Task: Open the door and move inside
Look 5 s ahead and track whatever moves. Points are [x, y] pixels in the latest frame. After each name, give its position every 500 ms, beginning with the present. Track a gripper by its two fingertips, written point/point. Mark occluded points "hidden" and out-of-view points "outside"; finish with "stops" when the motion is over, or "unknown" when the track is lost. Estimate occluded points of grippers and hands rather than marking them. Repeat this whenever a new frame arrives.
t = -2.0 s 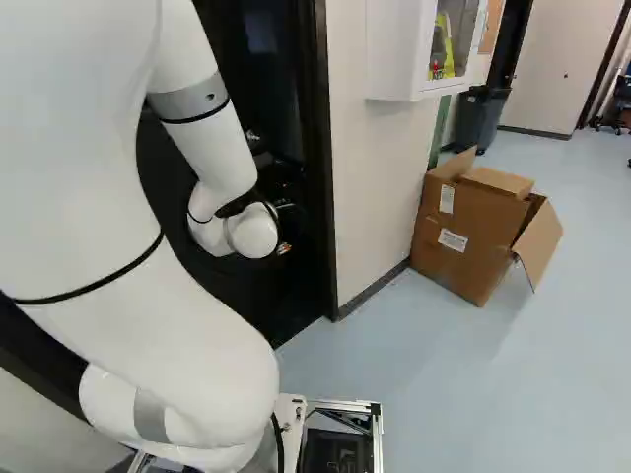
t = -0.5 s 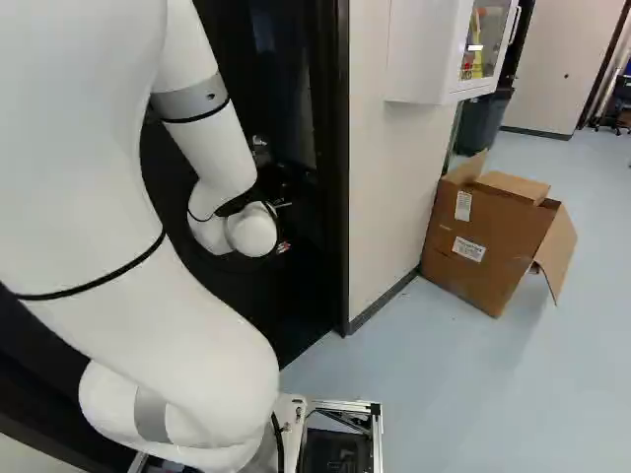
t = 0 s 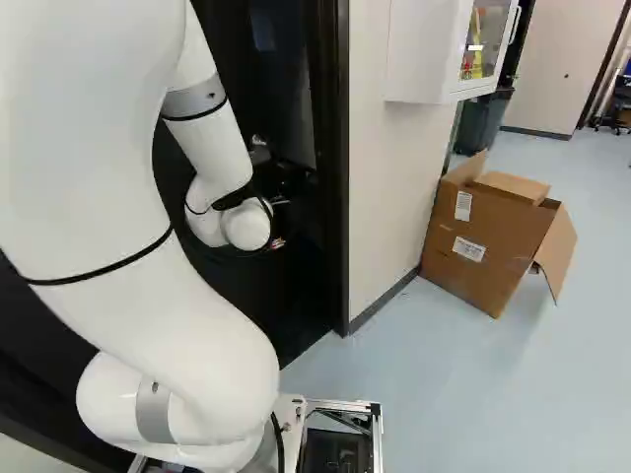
dark door with metal handle: [143, 202] [143, 202] [143, 202] [143, 202] [143, 202] [141, 201] [135, 200] [129, 198] [121, 196] [111, 195] [102, 194]
black two-finger gripper: [240, 182]/[277, 182] [229, 184]/[265, 184] [217, 187]/[252, 186] [205, 190]/[240, 189] [193, 193]/[227, 191] [181, 195]/[215, 193] [168, 196]/[201, 194] [155, 196]/[188, 193] [142, 195]/[175, 192] [127, 196]/[160, 193] [112, 197]/[145, 194]

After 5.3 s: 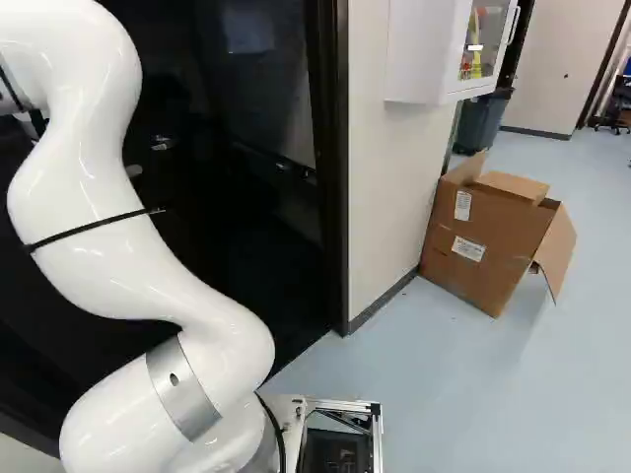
dark door with metal handle: [96, 193] [84, 192] [74, 192] [67, 192] [60, 192] [56, 192] [52, 192] stops
black two-finger gripper: [104, 198]/[136, 195] [87, 200]/[120, 197] [74, 202]/[106, 199] [63, 204]/[96, 200] [55, 205]/[87, 201] [49, 206]/[81, 203] [44, 207]/[77, 204] [45, 208]/[77, 204] [53, 207]/[86, 203] [77, 205]/[110, 202] [102, 203]/[136, 200]

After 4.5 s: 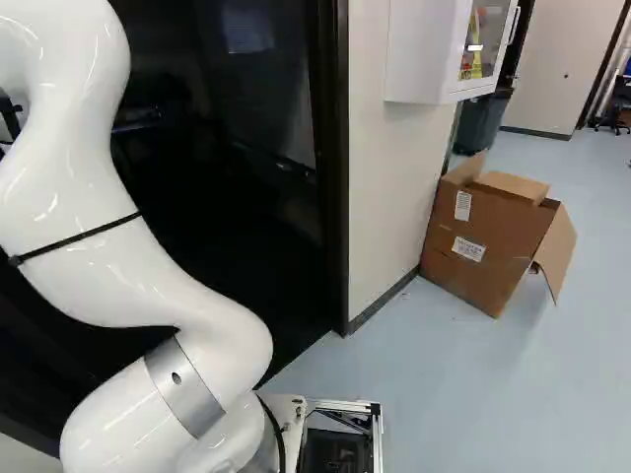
black two-finger gripper: [77, 205]/[110, 202] [102, 203]/[136, 200] [125, 202]/[161, 200] [146, 202]/[182, 200] [166, 201]/[204, 200] [186, 201]/[225, 200] [204, 201]/[244, 201] [221, 201]/[261, 200] [237, 201]/[278, 201] [253, 202]/[294, 201] [267, 204]/[310, 203]

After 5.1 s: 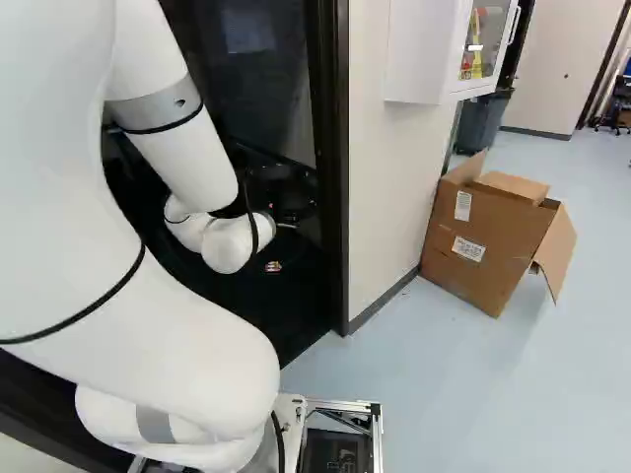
dark door with metal handle: [50, 192] [50, 192] [50, 192] [50, 192] [49, 192] [50, 193] [55, 195] [61, 198] [67, 201] [75, 203] [83, 206]
black two-finger gripper: [270, 204]/[313, 203] [285, 206]/[328, 205] [289, 207]/[332, 206] stops

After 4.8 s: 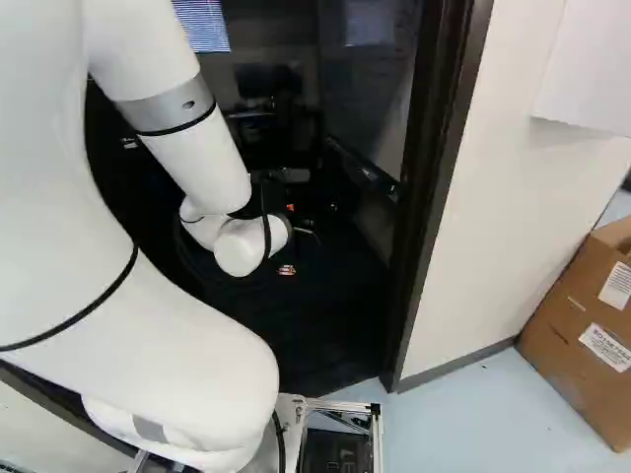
dark door with metal handle: [80, 205] [87, 209] [94, 213] [99, 218] [103, 224] [102, 231] [98, 240] [93, 249] [88, 260] [84, 270] [77, 282]

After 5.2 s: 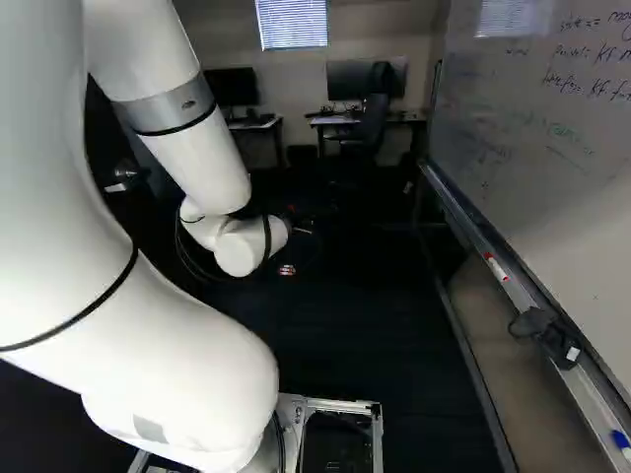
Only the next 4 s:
dark door with metal handle: [73, 288] [63, 304] [54, 322] [46, 342] [41, 359] [37, 367] stops

